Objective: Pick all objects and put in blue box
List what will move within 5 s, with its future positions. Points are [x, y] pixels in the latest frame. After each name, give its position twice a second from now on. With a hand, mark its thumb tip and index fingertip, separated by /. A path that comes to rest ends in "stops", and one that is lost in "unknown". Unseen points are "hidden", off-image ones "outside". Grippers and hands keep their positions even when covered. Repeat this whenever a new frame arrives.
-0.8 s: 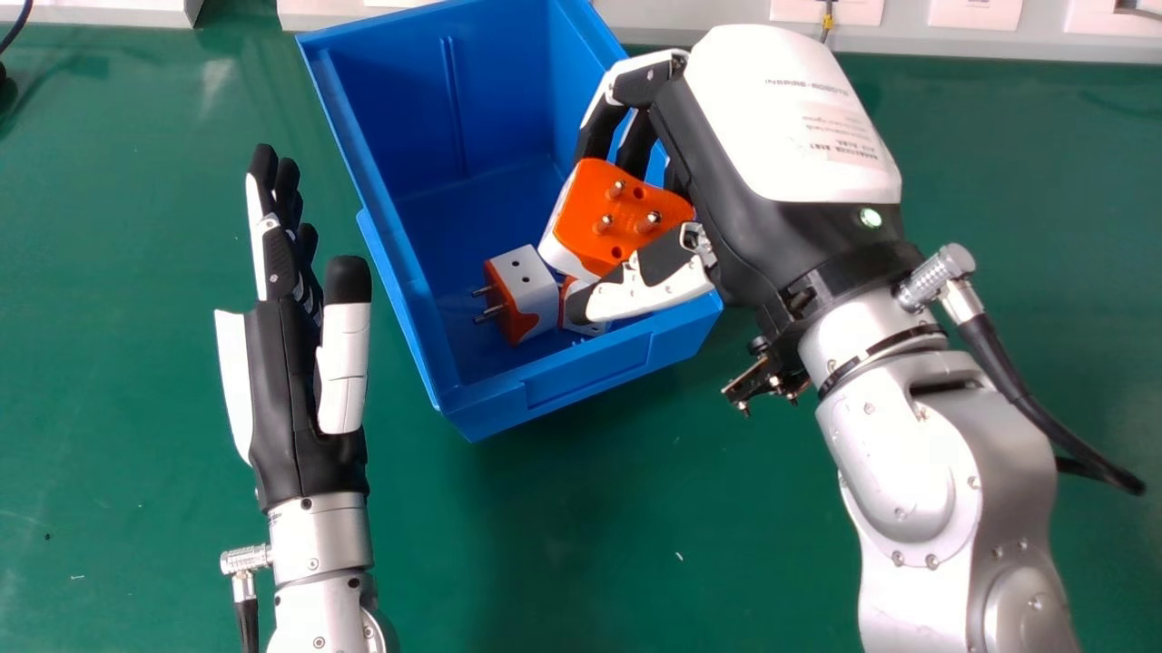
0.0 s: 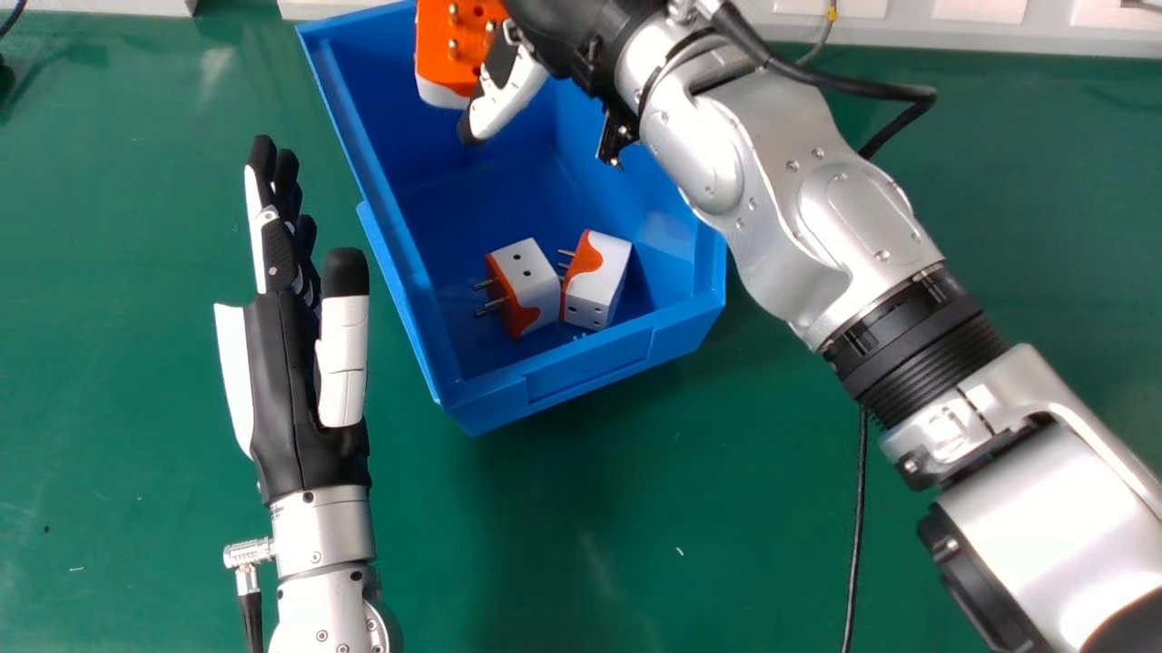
orange and white plug adapter: [461, 45] [482, 72] [503, 98] [507, 119] [496, 129] [492, 136] [507, 145] [510, 156] [514, 168] stops
left robot hand: [345, 259]/[261, 143] [351, 260]/[267, 143] [356, 261]/[273, 142] [361, 266]/[275, 147] [365, 276]/[271, 154] [380, 285]/[285, 158] [385, 292]/[290, 160] [386, 293]/[290, 160] [388, 294]/[289, 160] [388, 295]/[290, 162] [390, 296]/[297, 166]
right robot hand: [468, 129]/[463, 22] [494, 148]/[472, 41] [519, 168]/[481, 61] [529, 181]/[478, 78] [525, 185]/[467, 91] [527, 189]/[461, 102] [541, 196]/[472, 112] [547, 232]/[462, 100] [553, 268]/[452, 87] [560, 271]/[453, 64] [535, 251]/[474, 28]

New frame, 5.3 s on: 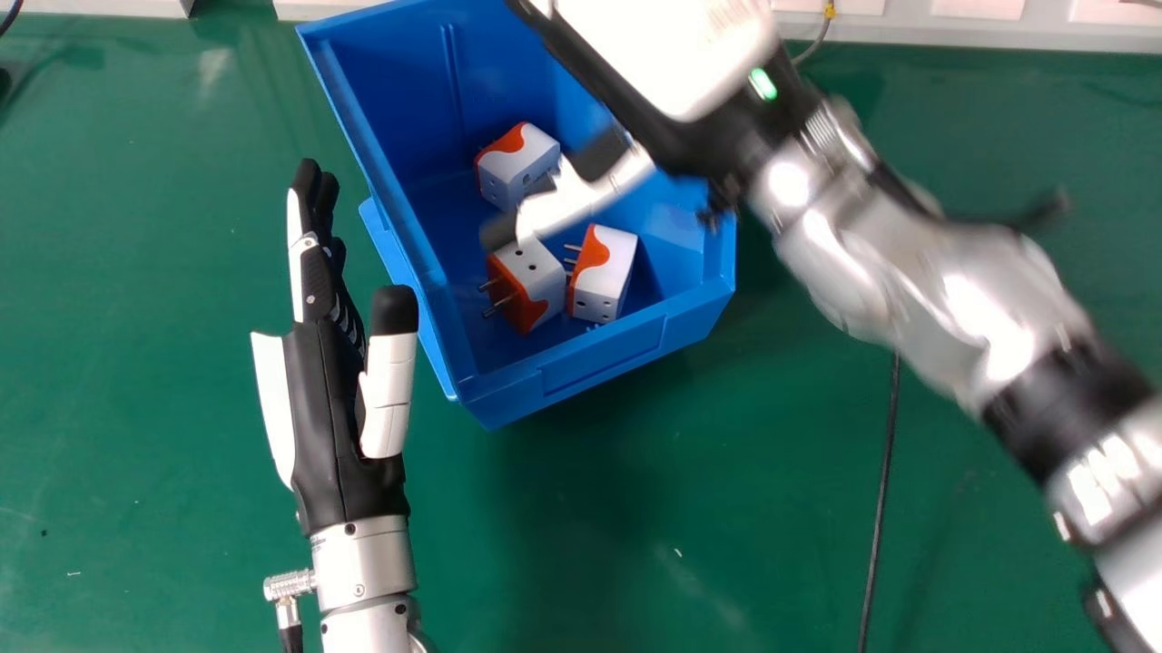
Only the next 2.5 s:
left robot hand: [394, 296]/[307, 167] [370, 312]/[300, 188] [372, 324]/[314, 196] [384, 333]/[331, 202] [392, 343]/[338, 209] [388, 348]/[335, 208]
right robot hand: [490, 238]/[499, 0] [735, 351]/[844, 116] [872, 398]/[976, 184] [892, 410]/[989, 188] [890, 422]/[994, 193] [888, 414]/[976, 188]

